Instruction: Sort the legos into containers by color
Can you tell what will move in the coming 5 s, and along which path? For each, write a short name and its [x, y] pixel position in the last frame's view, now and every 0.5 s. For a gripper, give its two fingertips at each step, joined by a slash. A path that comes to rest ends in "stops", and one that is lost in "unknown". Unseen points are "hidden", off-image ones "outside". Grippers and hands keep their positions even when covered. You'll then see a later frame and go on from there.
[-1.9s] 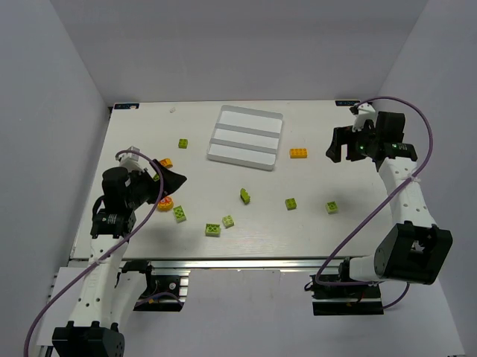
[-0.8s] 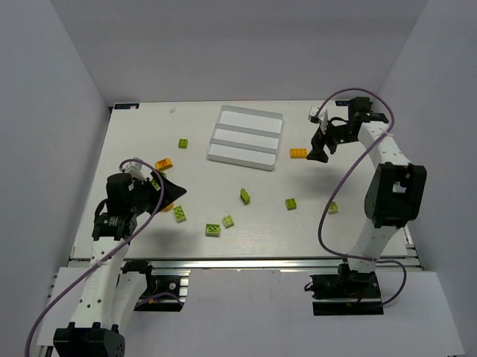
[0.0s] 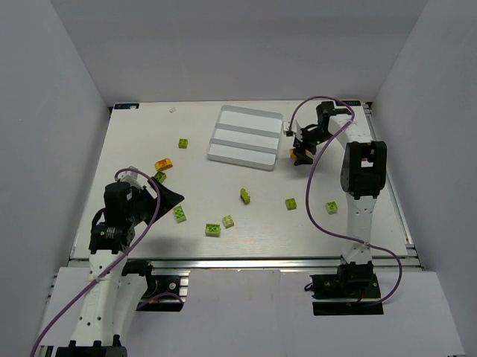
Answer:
flat orange brick: [298, 153] [299, 154] [287, 141] [247, 139] [247, 148] [247, 155] stops
rounded orange brick with red print: hidden hidden [165, 203] [165, 203] [165, 203] [165, 203] [165, 203] [165, 203] [178, 180] [215, 132] [224, 139]
robot's left gripper: [167, 208]/[182, 197] [165, 209]/[180, 196] [156, 209]/[172, 193] [155, 210]/[170, 193] [155, 213]/[169, 196] [158, 218]/[170, 200] [157, 219]/[168, 200] [161, 211]/[169, 197] [174, 186]/[181, 173] [213, 137]/[220, 125] [226, 146]/[234, 136]
robot's right gripper: [295, 165]/[294, 147] [298, 158]/[298, 152] [293, 152]/[293, 145] [245, 144]/[248, 138] [245, 152]/[248, 145] [250, 154]/[253, 148] [266, 162]/[275, 145] [268, 174]/[275, 158] [276, 162]/[276, 162] [286, 155]/[286, 154] [288, 156]/[290, 155]

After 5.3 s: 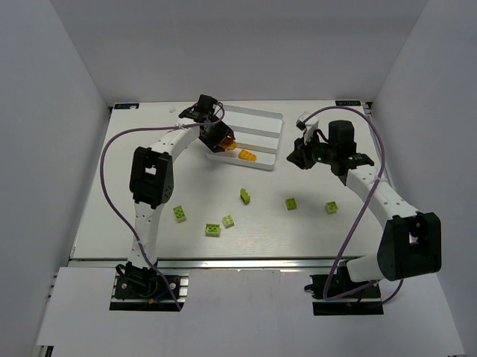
rounded orange brick with red print: [229, 144] [230, 152] stops
curved orange brick: hidden hidden [164, 164] [164, 164] [164, 164] [164, 163] [169, 152] [190, 142] [219, 141] [223, 147] [221, 147]
robot's left gripper: [225, 149]/[234, 139] [223, 149]/[235, 136] [180, 147]/[194, 138] [167, 172]/[176, 155] [172, 168]/[176, 150] [164, 169]/[166, 154] [165, 164]/[166, 157] [197, 143]/[201, 136] [222, 143]/[228, 136] [221, 151]/[227, 143] [221, 146]/[227, 139]
robot's right gripper: [287, 157]/[291, 154] [283, 163]/[291, 154] [280, 170]/[283, 164] [277, 175]/[281, 164] [277, 175]/[281, 165] [277, 176]/[281, 165] [278, 175]/[282, 165] [280, 171]/[280, 169] [280, 172]/[282, 167] [280, 173]/[284, 165] [280, 180]/[285, 167]

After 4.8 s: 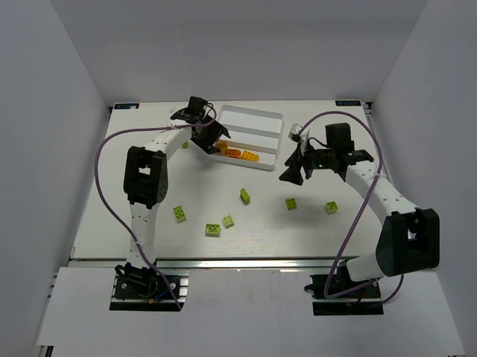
square green brick: [291, 204] [291, 204] [291, 204] [291, 204] hidden hidden [262, 140] stops
robot's left gripper: [220, 150]/[229, 138] [203, 143]/[212, 135] [175, 194]/[192, 182] [168, 200]/[185, 186] [162, 203]/[180, 189] [159, 203]/[177, 189] [154, 205]/[173, 189] [152, 192]/[166, 181] [145, 175]/[165, 170] [145, 178]/[162, 177] [150, 181]/[160, 181]
robot's right gripper: [279, 177]/[285, 164] [287, 191]/[290, 185] [286, 205]/[295, 198] [287, 206]/[295, 201] [281, 189]/[286, 183] [258, 136]/[264, 132] [257, 139]/[268, 134] [267, 134]/[272, 129] [269, 165]/[274, 153] [272, 162]/[277, 151] [273, 162]/[278, 151]

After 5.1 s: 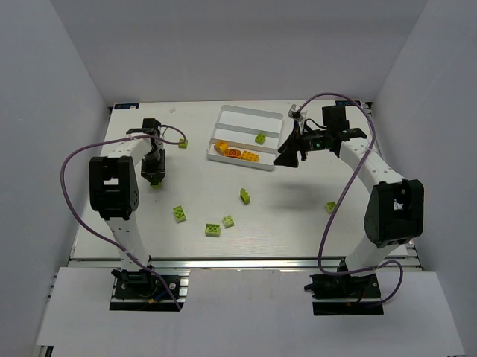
long green brick: [156, 179] [174, 163] [205, 129] [225, 113] [236, 127] [241, 132] [245, 138] stops
robot's left gripper: [151, 181]/[159, 181] [168, 171]/[176, 169] [202, 129]/[209, 125] [225, 116]/[230, 110] [232, 131]/[239, 121] [234, 129]/[236, 127] [187, 146]/[204, 134] [165, 197]/[181, 183] [163, 205]/[179, 189] [167, 209]/[182, 193] [172, 208]/[187, 193]
robot's right gripper: [273, 162]/[278, 151] [275, 160]/[276, 156] [270, 154]/[270, 153] [278, 165]/[281, 161] [280, 164]/[285, 157] [276, 174]/[283, 158] [247, 193]/[251, 184] [239, 196]/[250, 185] [244, 199]/[248, 195] [244, 146]/[248, 141] [246, 139]/[249, 135]

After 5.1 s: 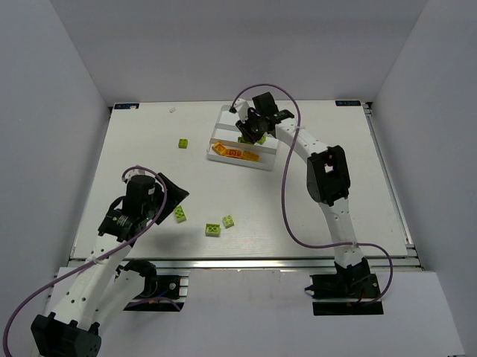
square green brick: [183, 144] [183, 144] hidden [183, 144] [183, 144] [183, 143] [186, 142] [191, 144] [207, 129] [226, 129] [235, 132]
robot's left gripper: [172, 208]/[187, 193] [178, 205]/[193, 190] [189, 159]/[199, 151] [173, 149]/[188, 139] [172, 149]/[187, 139] [177, 148]/[189, 138] [182, 144]/[189, 139] [186, 147]/[192, 143] [206, 129]/[212, 124] [226, 128]/[231, 123] [226, 125]/[231, 121]
robot's right gripper: [246, 139]/[249, 134] [249, 144]/[257, 134] [267, 144]/[278, 127] [274, 160]/[278, 153] [275, 161]/[279, 152] [275, 161]/[280, 152] [276, 163]/[281, 155] [276, 164]/[281, 156] [277, 165]/[282, 157] [279, 167]/[284, 159] [280, 171]/[288, 161]

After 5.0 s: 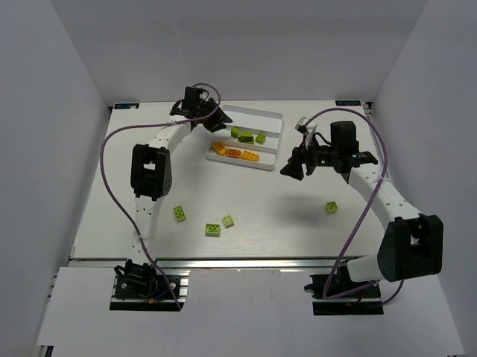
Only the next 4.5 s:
square light green brick: [332, 208] [332, 208] [332, 208] [332, 208] hidden hidden [263, 123] stops
rectangular light green brick: [180, 214] [180, 214] [180, 214] [180, 214] [180, 214] [180, 214] [180, 214] [180, 214] [181, 208] [188, 178]
robot's left gripper: [226, 125]/[231, 121] [192, 141]/[207, 132] [176, 199]/[192, 189] [171, 207]/[188, 196] [170, 213]/[187, 202] [169, 219]/[185, 205] [169, 223]/[185, 208] [169, 221]/[185, 209] [173, 215]/[184, 209] [183, 183]/[191, 179]
robot's right gripper: [280, 171]/[288, 161] [304, 188]/[321, 180] [318, 207]/[335, 201] [326, 211]/[336, 208] [307, 157]/[314, 154] [268, 121]/[275, 120] [262, 114]/[275, 111] [273, 130]/[280, 124] [277, 169]/[282, 160] [281, 167]/[283, 163]

